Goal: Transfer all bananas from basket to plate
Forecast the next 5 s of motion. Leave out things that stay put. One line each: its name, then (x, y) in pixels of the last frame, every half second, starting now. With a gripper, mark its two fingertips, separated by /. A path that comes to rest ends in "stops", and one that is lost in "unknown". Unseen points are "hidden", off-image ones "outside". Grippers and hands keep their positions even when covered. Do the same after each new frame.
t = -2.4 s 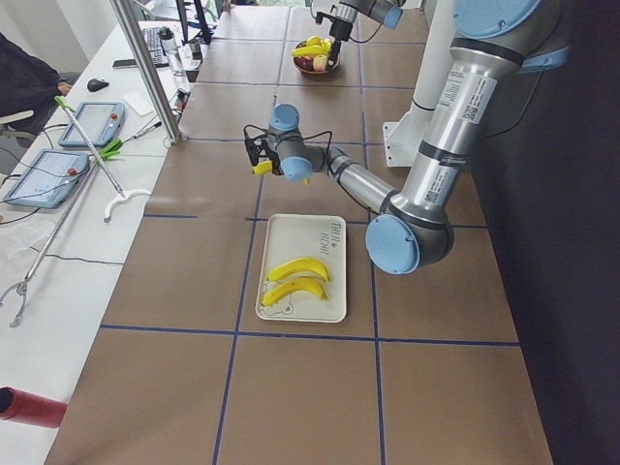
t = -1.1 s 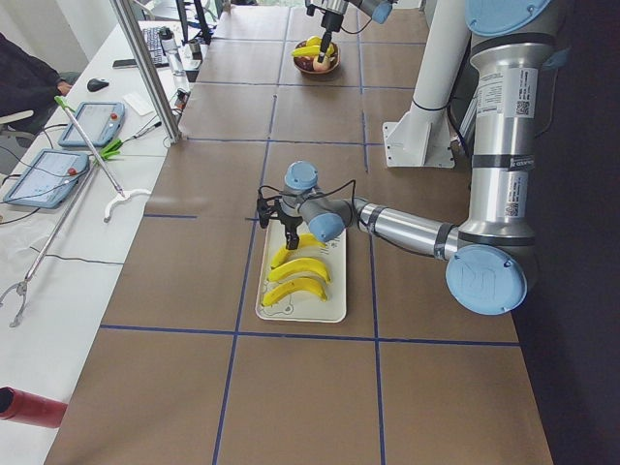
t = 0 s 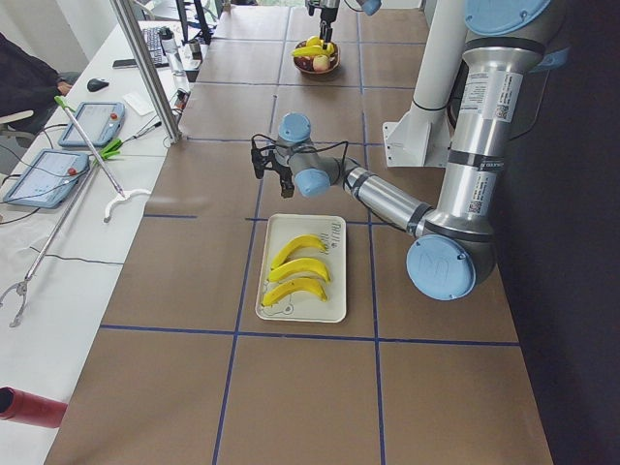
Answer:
yellow banana: (312, 51) (312, 51) (312, 51) (312, 51) (312, 50) (311, 45) (309, 40) (300, 37) (294, 35) hidden hidden
robot's left gripper: (284, 195)/(279, 171) (284, 194)/(278, 170) (283, 194)/(278, 170) (283, 193)/(278, 169) (283, 193)/(278, 169) (283, 194)/(278, 170) (283, 193)/(278, 170) (281, 180)/(275, 157) (281, 160)/(273, 137) (290, 124)/(280, 100) (296, 105)/(286, 82)
robot's right gripper: (325, 50)/(322, 41) (323, 51)/(321, 42) (321, 53)/(319, 45) (321, 54)/(319, 46) (320, 53)/(319, 47) (319, 51)/(318, 47) (317, 42)/(316, 39) (311, 32)/(310, 31) (301, 38)/(302, 40) (313, 69)/(313, 73) (325, 85)/(325, 89)

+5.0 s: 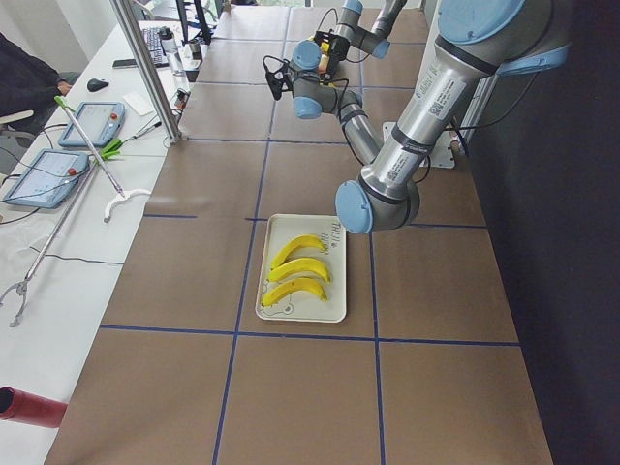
yellow banana: hidden hidden hidden (318, 94) (315, 94) (312, 94) (309, 103) (304, 139) (299, 175) (298, 195) (298, 215)
robot's left gripper: (296, 105)/(286, 82) (300, 103)/(291, 82) (309, 101)/(301, 80) (314, 102)/(307, 82) (312, 97)/(308, 88) (309, 95)/(306, 88) (295, 100)/(292, 92) (279, 139)/(276, 131) (287, 179)/(285, 171) (291, 217)/(289, 210) (290, 232)/(286, 218)
robot's right gripper: (325, 86)/(325, 89) (328, 89)/(328, 93) (329, 89)/(329, 93) (329, 89)/(328, 93) (329, 90)/(329, 94) (330, 83)/(330, 92) (334, 74)/(333, 83) (324, 51)/(324, 58) (312, 39)/(311, 39) (307, 33)/(305, 27) (302, 24)/(302, 18)

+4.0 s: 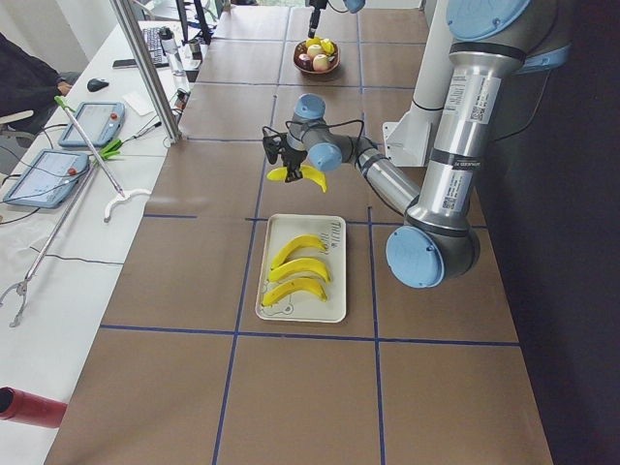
yellow banana: (298, 175) (298, 195) (298, 215) (297, 232) (297, 232) (297, 232) (297, 232) (297, 232) (297, 232) hidden hidden
robot's left gripper: (288, 180)/(285, 172) (291, 217)/(289, 210) (290, 232)/(286, 217) (279, 233)/(275, 214) (252, 250)/(258, 227) (243, 286)/(252, 256) (247, 326)/(255, 292) (261, 328)/(265, 293) (262, 325)/(267, 290) (260, 322)/(265, 287) (259, 320)/(265, 286)
robot's right gripper: (312, 39)/(311, 39) (307, 33)/(304, 27) (302, 24)/(302, 18) (299, 17)/(298, 9) (299, 6)/outside (303, 7)/outside (308, 6)/(307, 1) (309, 7)/(308, 2) (312, 6)/(313, 1) outside outside

